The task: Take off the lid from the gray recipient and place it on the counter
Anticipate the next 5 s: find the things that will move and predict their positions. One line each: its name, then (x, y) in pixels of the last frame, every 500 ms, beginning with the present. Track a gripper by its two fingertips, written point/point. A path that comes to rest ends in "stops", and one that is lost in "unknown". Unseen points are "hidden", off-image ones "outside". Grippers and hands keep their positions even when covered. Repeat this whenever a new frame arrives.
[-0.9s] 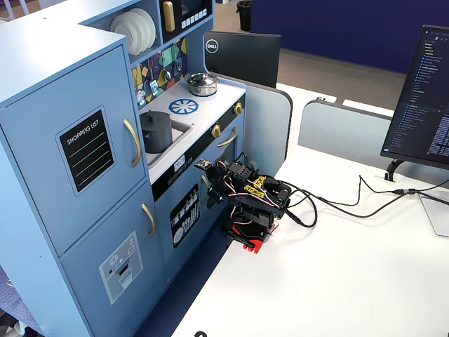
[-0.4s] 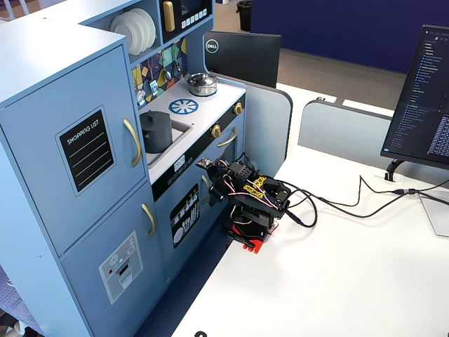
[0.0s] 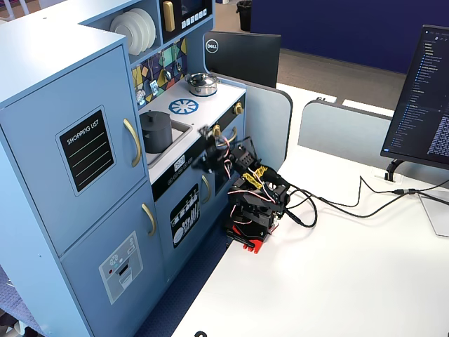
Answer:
gray pot lid: (152, 121) (152, 121) (152, 121) (152, 121) (152, 120) (153, 115) (168, 103) (192, 100) (198, 109) (198, 113) (198, 114)
black robot gripper: (191, 167)/(196, 164) (163, 126)/(176, 117) (156, 123)/(168, 114) (147, 121)/(158, 112) (142, 120)/(151, 112) (145, 114)/(150, 109) (162, 100)/(166, 98) (188, 97)/(193, 95) (193, 106)/(198, 104) (193, 110)/(198, 108) (188, 111)/(199, 107)

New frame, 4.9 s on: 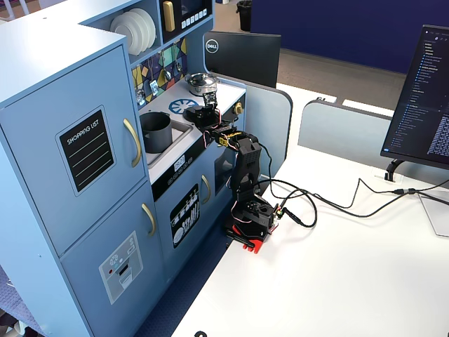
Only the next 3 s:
black robot gripper: (188, 111)/(199, 107) (187, 111)/(203, 107) (190, 95)/(206, 93) (197, 163)/(205, 161) (203, 204)/(205, 202) (205, 206)/(208, 204) (208, 209)/(210, 206)

